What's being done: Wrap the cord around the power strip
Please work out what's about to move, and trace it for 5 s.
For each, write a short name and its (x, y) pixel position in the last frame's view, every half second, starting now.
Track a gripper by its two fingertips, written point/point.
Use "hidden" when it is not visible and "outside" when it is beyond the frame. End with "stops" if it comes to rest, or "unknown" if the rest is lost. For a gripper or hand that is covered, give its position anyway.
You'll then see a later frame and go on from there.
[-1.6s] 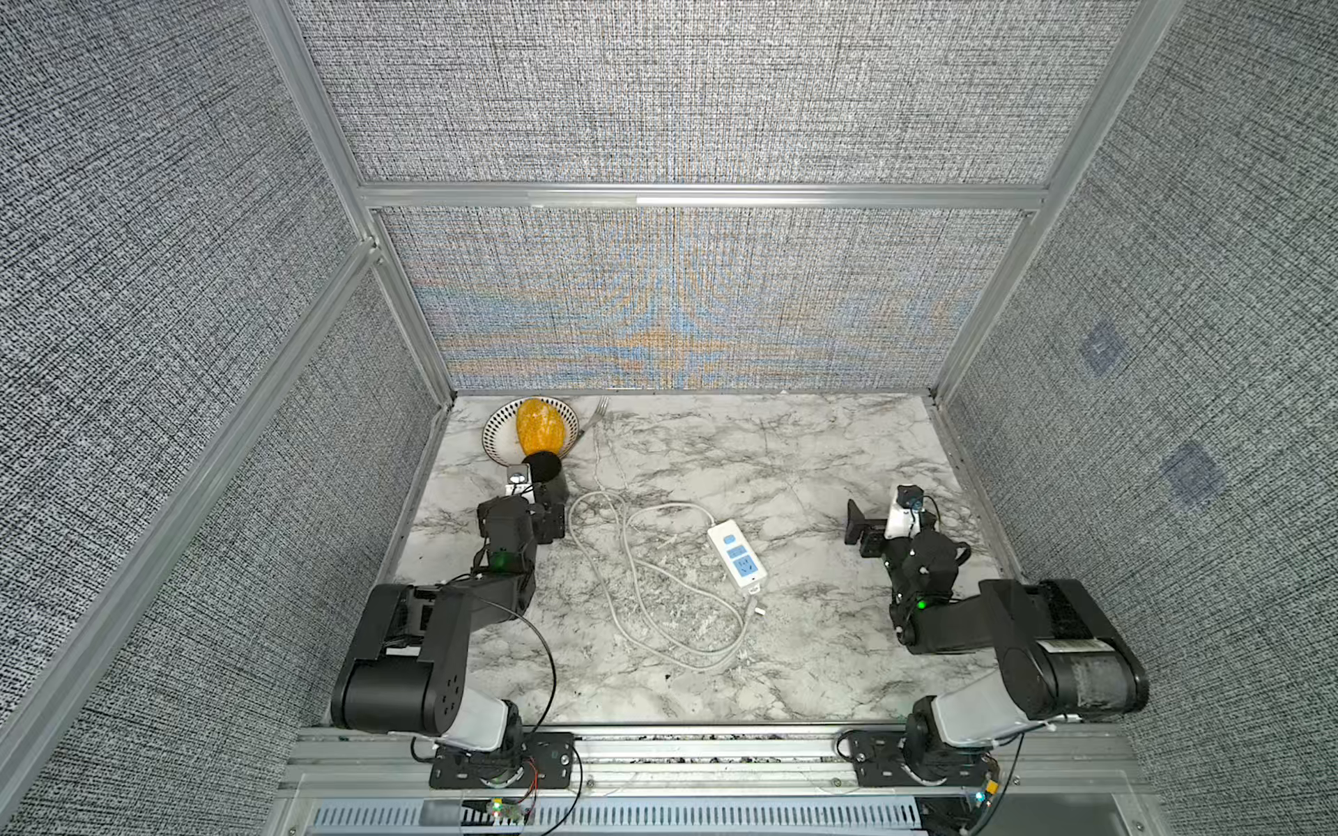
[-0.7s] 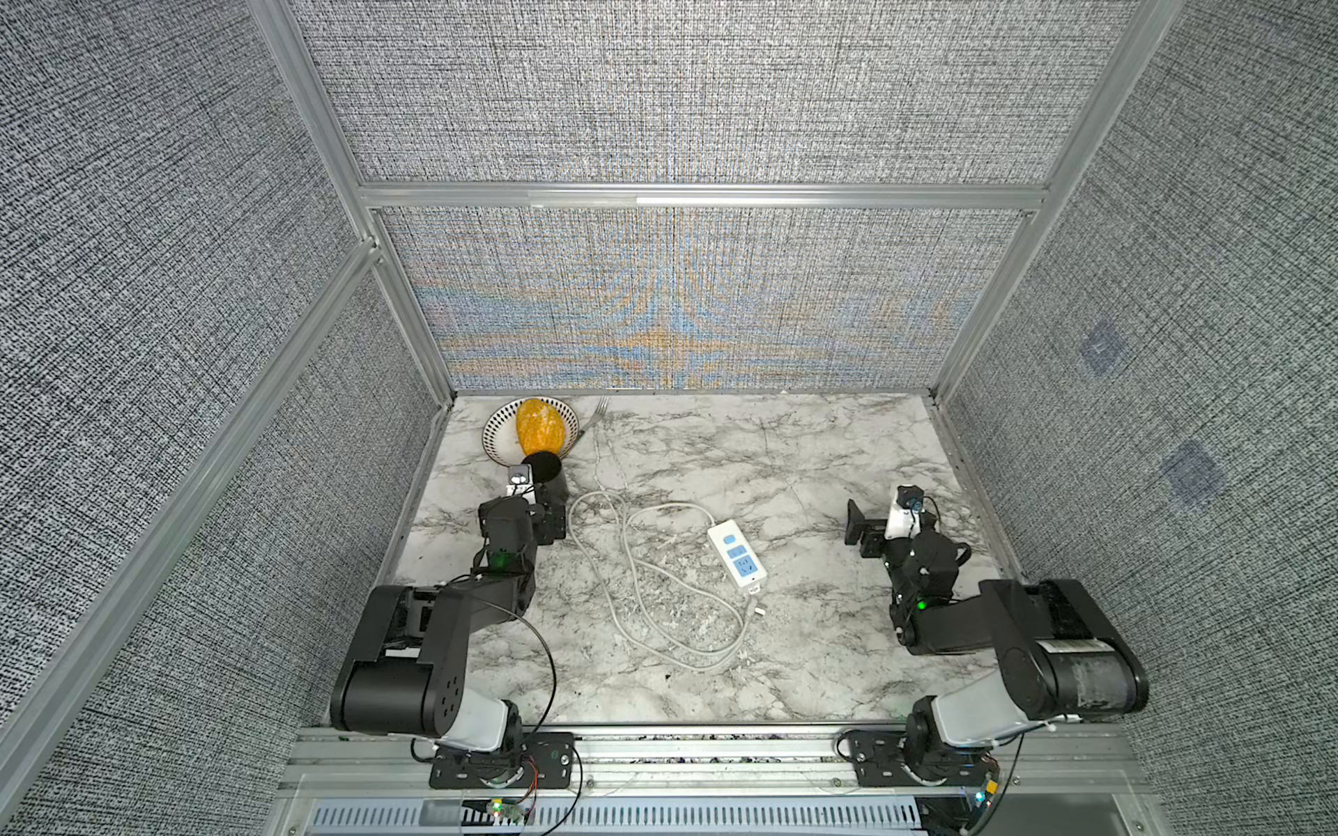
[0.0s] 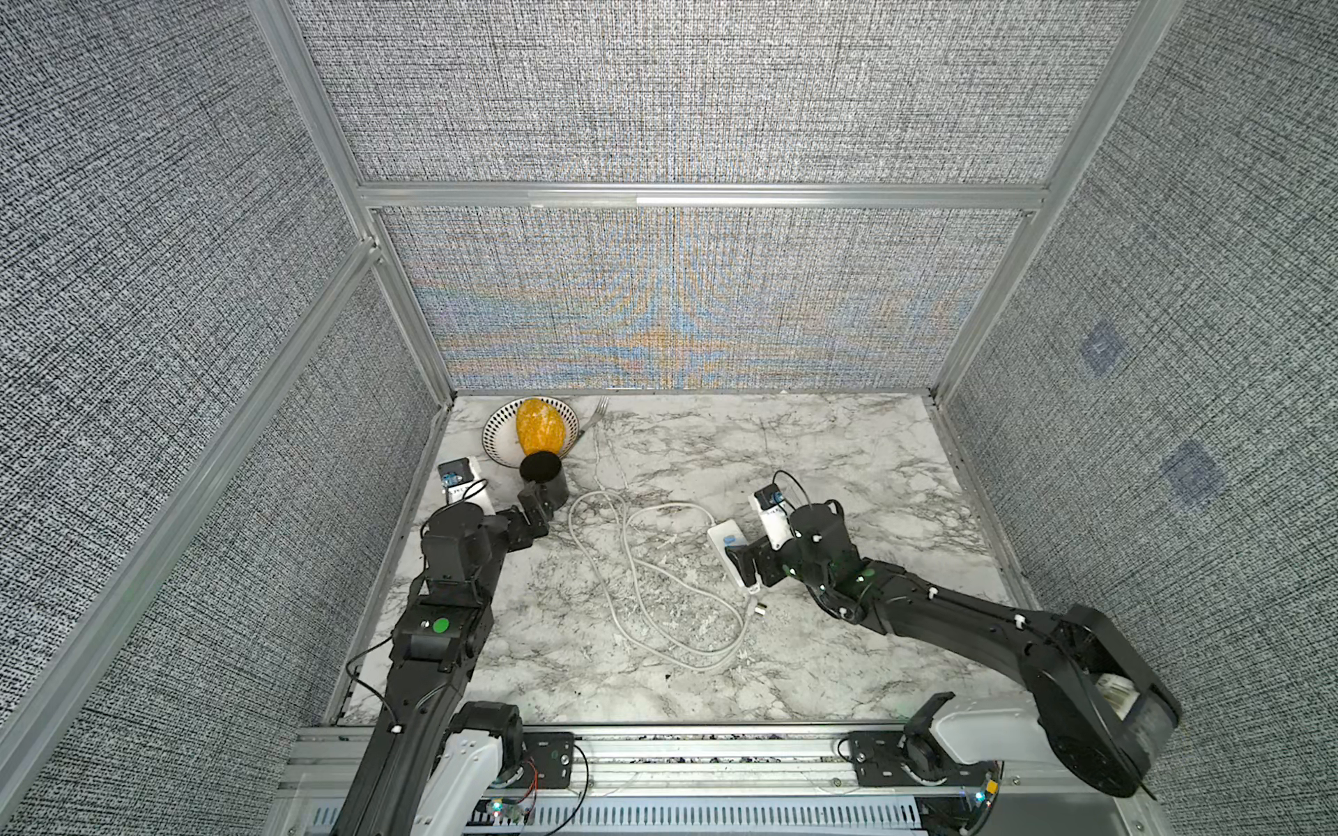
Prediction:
white power strip with blue sockets: (738, 556) (736, 555) (732, 552) (722, 540) (711, 521) (711, 536) (713, 546) stops
robot's left gripper: (474, 501)/(532, 486) (535, 485)/(592, 490) (561, 467)/(615, 488) (599, 470)/(641, 510) (657, 477)/(673, 538) (676, 486)/(683, 547) (685, 510)/(686, 560) (692, 527)/(690, 562) (690, 528)/(688, 566) (699, 525)/(697, 564) (703, 522)/(703, 562)
robot's right gripper: (728, 548)/(769, 525) (724, 587)/(763, 564) (731, 584)/(755, 569) (724, 569)/(745, 549) (721, 550)/(733, 521) (723, 564)/(729, 530) (727, 571)/(731, 535) stops

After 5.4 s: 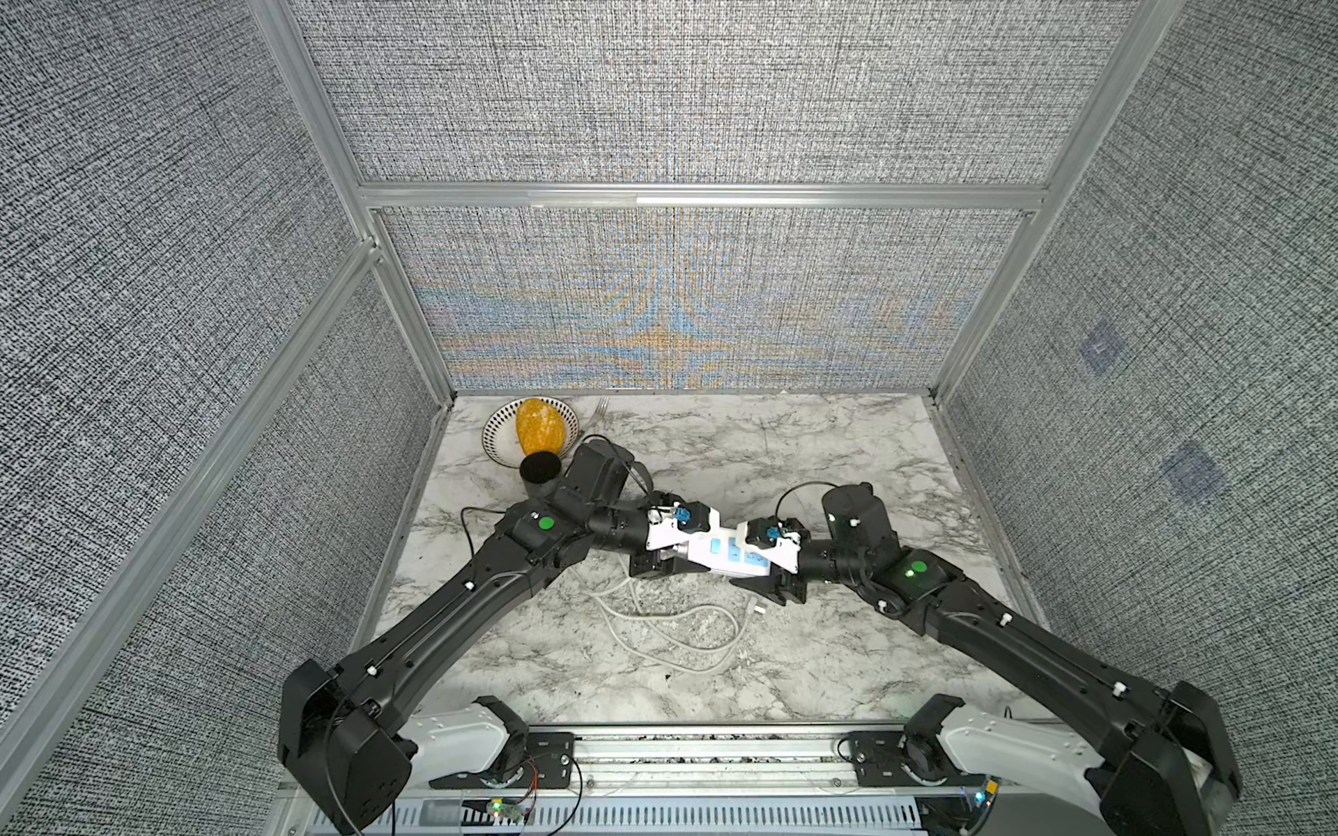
white power strip with blue sockets: (727, 552) (731, 553) (738, 546) (736, 550) (737, 550) (742, 538) (755, 518) (764, 497) (774, 472) (776, 462) (781, 460)
white power cord with plug: (663, 596) (663, 596) (663, 596) (663, 596) (663, 595) (663, 592) (663, 586) (666, 580) (667, 571) stops
robot's left gripper: (707, 526)/(707, 565) (709, 529)/(710, 567) (710, 523)/(711, 562) (710, 528)/(711, 566) (710, 529)/(711, 567) (704, 507)/(711, 562) (650, 490)/(679, 547) (610, 484)/(653, 519) (632, 490)/(666, 510) (664, 494)/(676, 504) (678, 489)/(682, 492)
robot's right gripper: (731, 580)/(737, 538) (734, 581)/(743, 535) (745, 572)/(754, 531) (743, 578)/(747, 540) (749, 577)/(752, 541) (750, 569)/(757, 532) (760, 543)/(774, 511) (768, 529)/(783, 496) (772, 498)/(791, 468) (776, 492)/(795, 462) (781, 490)/(801, 459)

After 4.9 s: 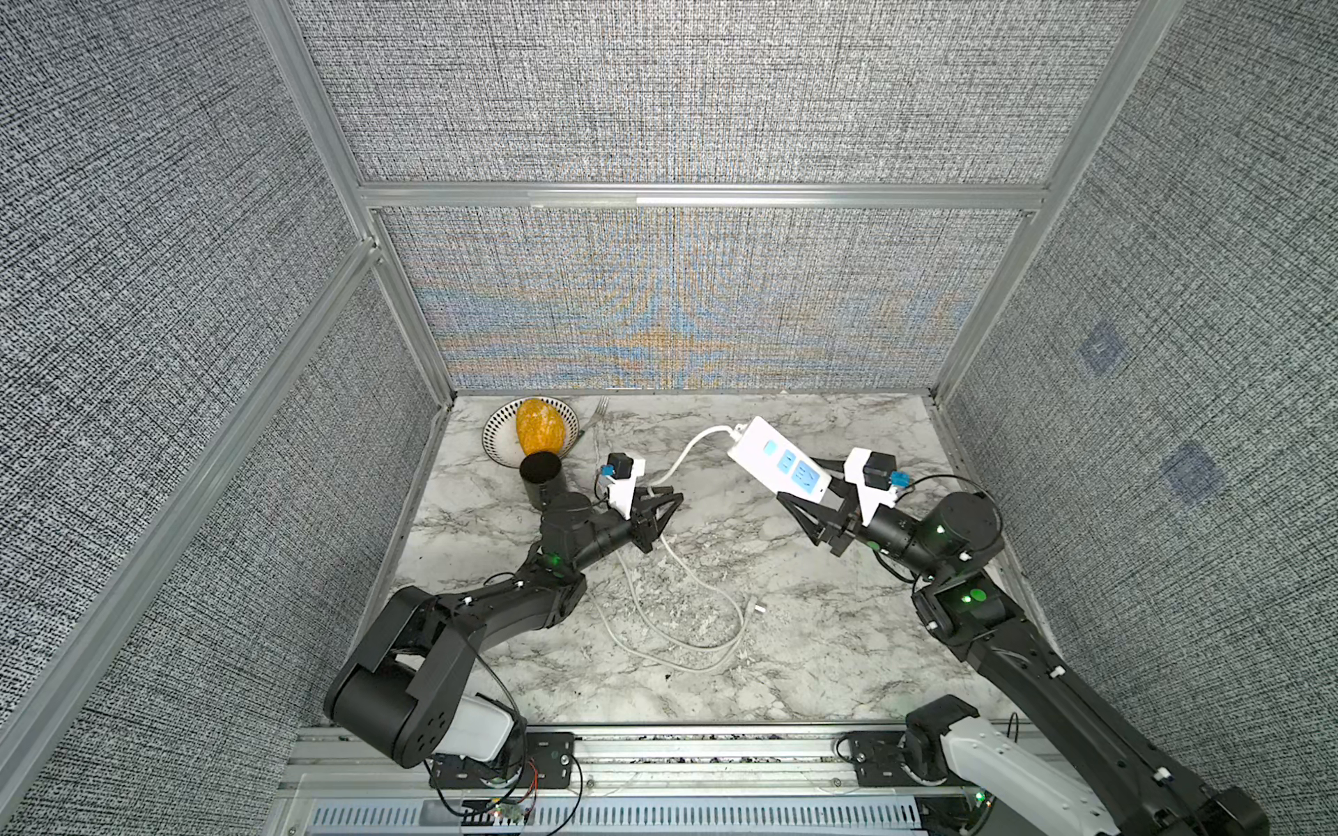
white power strip with blue sockets: (780, 462) (786, 454) (792, 454) (797, 449) (800, 447) (815, 441) (830, 432) (813, 442) (800, 428) (775, 448) (784, 460)
robot's left gripper: (672, 490)/(681, 497) (691, 485)/(700, 491) (705, 482)/(706, 483) (711, 478)/(719, 486) (718, 489)/(720, 490) (706, 496)/(707, 498) (697, 514)/(698, 516) (702, 517)/(703, 519) (708, 527)/(709, 530) (703, 510)/(703, 513) (695, 513)/(695, 515)
robot's right gripper: (779, 492)/(799, 461) (784, 484)/(805, 454) (789, 484)/(811, 454) (793, 481)/(816, 450) (795, 478)/(818, 448) (811, 467)/(840, 443) (818, 456)/(851, 442) (803, 466)/(835, 449) (800, 451)/(834, 433) (771, 471)/(798, 450) (784, 484)/(812, 462)

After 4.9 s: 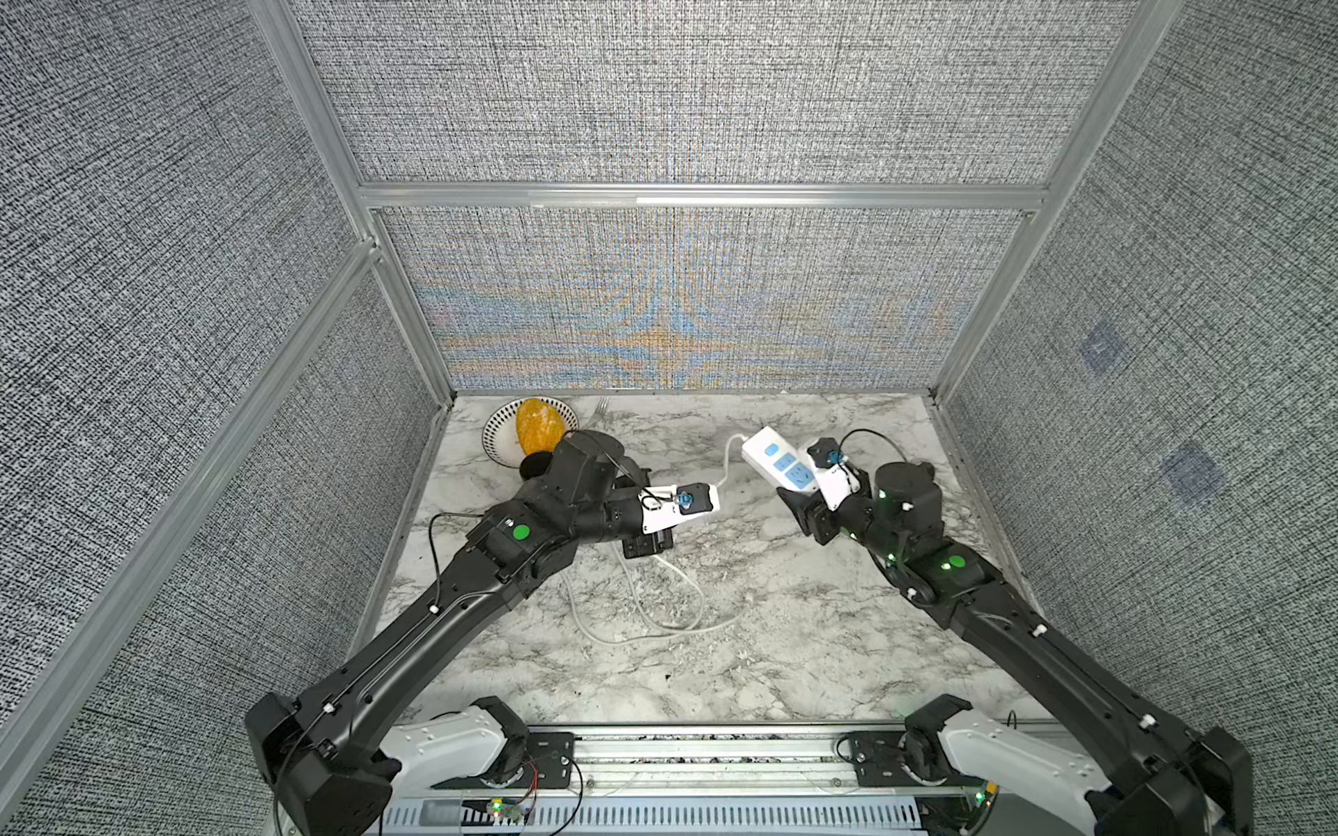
white power strip with blue sockets: (782, 464) (798, 433) (805, 420) (803, 418) (805, 418) (805, 417) (807, 416) (807, 408) (803, 416) (781, 465) (759, 514)
robot's left gripper: (694, 507)/(695, 509) (701, 519)/(706, 533) (682, 507)/(699, 538) (656, 508)/(680, 539) (647, 496)/(674, 524) (644, 499)/(667, 520) (653, 490)/(672, 504) (671, 483)/(673, 485) (693, 491)/(694, 495) (699, 478)/(700, 482) (702, 458)/(702, 461)
robot's right gripper: (778, 489)/(806, 468) (796, 449)/(828, 427) (797, 447)/(828, 425) (795, 447)/(826, 425) (796, 447)/(826, 423) (797, 445)/(827, 422) (798, 444)/(828, 422) (798, 435)/(830, 417) (796, 436)/(827, 424) (775, 487)/(801, 469) (752, 544)/(768, 519)

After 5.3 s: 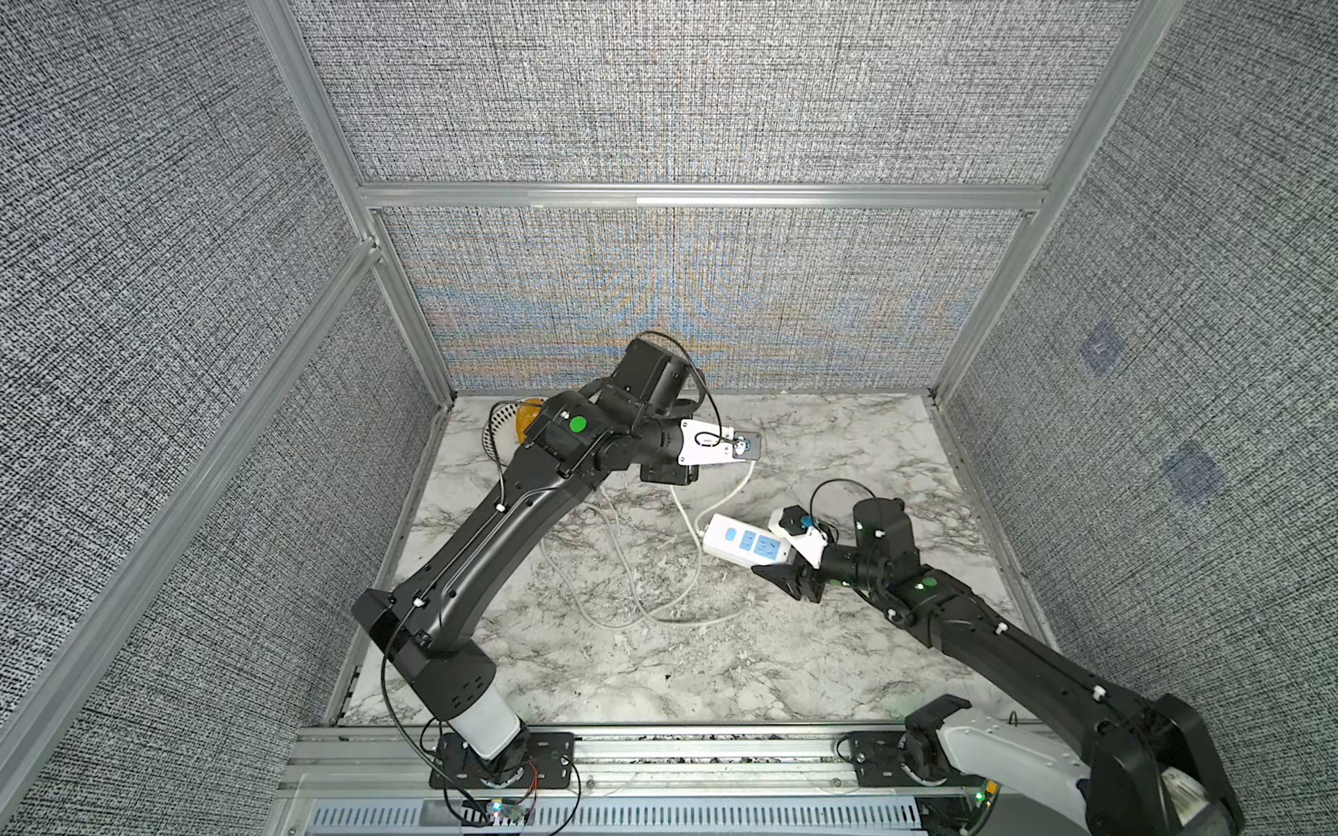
white power strip with blue sockets: (746, 543) (754, 546) (753, 552) (779, 529) (809, 499) (833, 448) (821, 424) (815, 414) (818, 408) (823, 404) (828, 400)
white power cord with plug: (665, 533) (674, 533) (686, 535) (695, 536) (704, 539) (711, 536) (714, 538) (718, 542) (722, 547) (725, 554) (728, 560)
robot's left gripper: (702, 443)/(701, 446) (706, 422)/(706, 426) (737, 446)/(737, 450) (749, 463)/(750, 466) (768, 475)/(768, 478) (776, 492)/(776, 495) (780, 505)/(781, 508) (804, 501)/(806, 508) (813, 512)/(817, 520) (808, 546)/(813, 556) (796, 581)/(801, 591)
robot's right gripper: (753, 567)/(764, 537) (760, 574)/(772, 539) (755, 577)/(766, 536) (775, 552)/(797, 515) (797, 525)/(829, 494) (819, 467)/(859, 452) (803, 446)/(843, 429) (798, 439)/(839, 421) (802, 433)/(844, 416) (808, 427)/(849, 411) (815, 420)/(856, 405)

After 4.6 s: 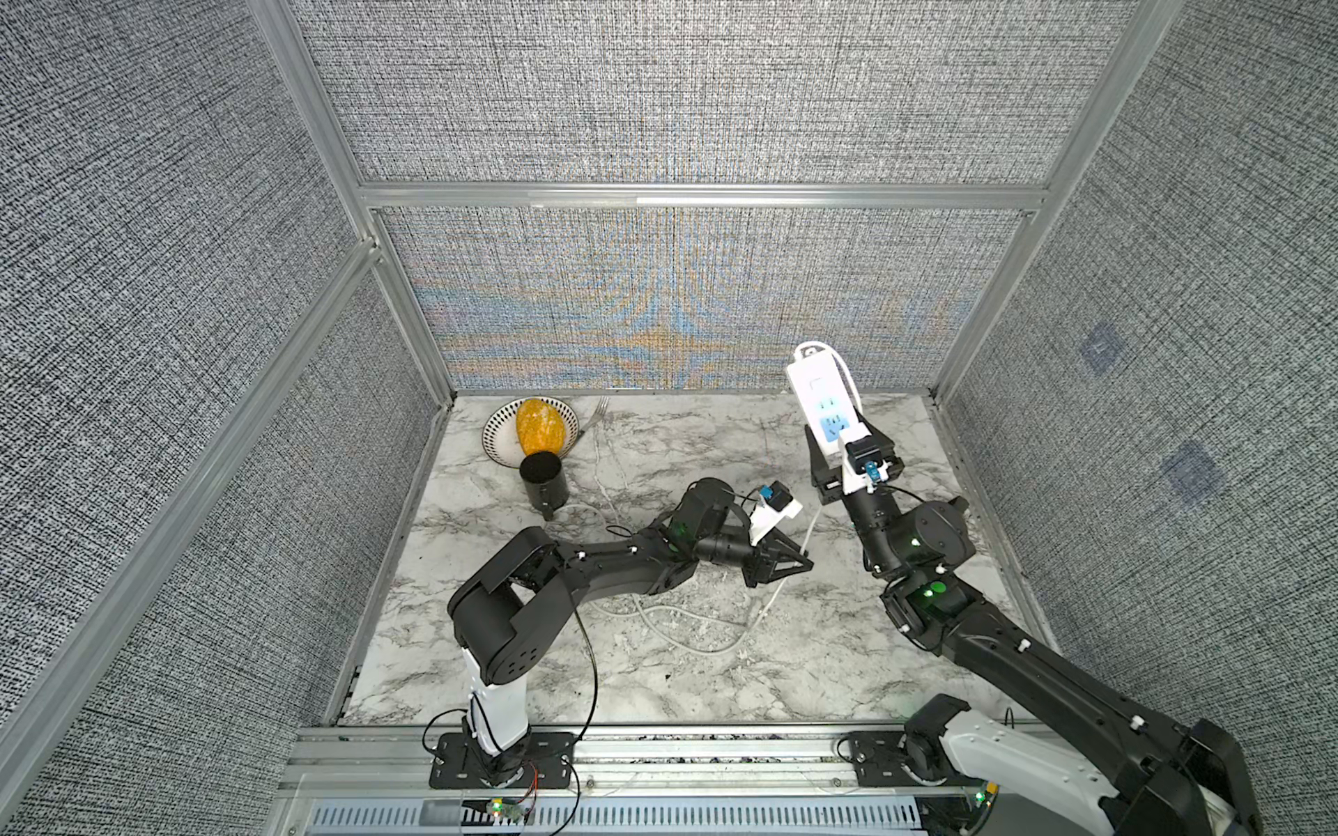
white power strip with blue sockets: (824, 403) (830, 399) (851, 401) (871, 411) (859, 424) (838, 442) (796, 474) (751, 533) (759, 545) (809, 504) (833, 457)
white power cord with plug: (725, 556) (728, 560) (728, 556) (721, 547) (707, 537) (693, 530) (682, 525) (678, 531) (686, 535) (696, 533) (705, 530)
robot's left gripper: (807, 555)/(811, 565) (793, 586)/(798, 596) (769, 578)/(770, 580) (712, 550)/(714, 553) (675, 518)/(677, 521) (663, 492)/(665, 494) (683, 450)/(684, 453) (699, 434)/(700, 437) (717, 442)/(718, 445) (733, 477)/(734, 479) (745, 506)/(746, 509)
robot's right gripper: (809, 426)/(850, 410) (817, 419)/(858, 404) (837, 422)/(879, 409) (858, 434)/(899, 421) (847, 446)/(883, 432) (831, 465)/(864, 450) (791, 498)/(815, 476) (752, 558)/(763, 525) (763, 572)/(773, 530) (801, 531)/(827, 495) (834, 459)/(873, 445)

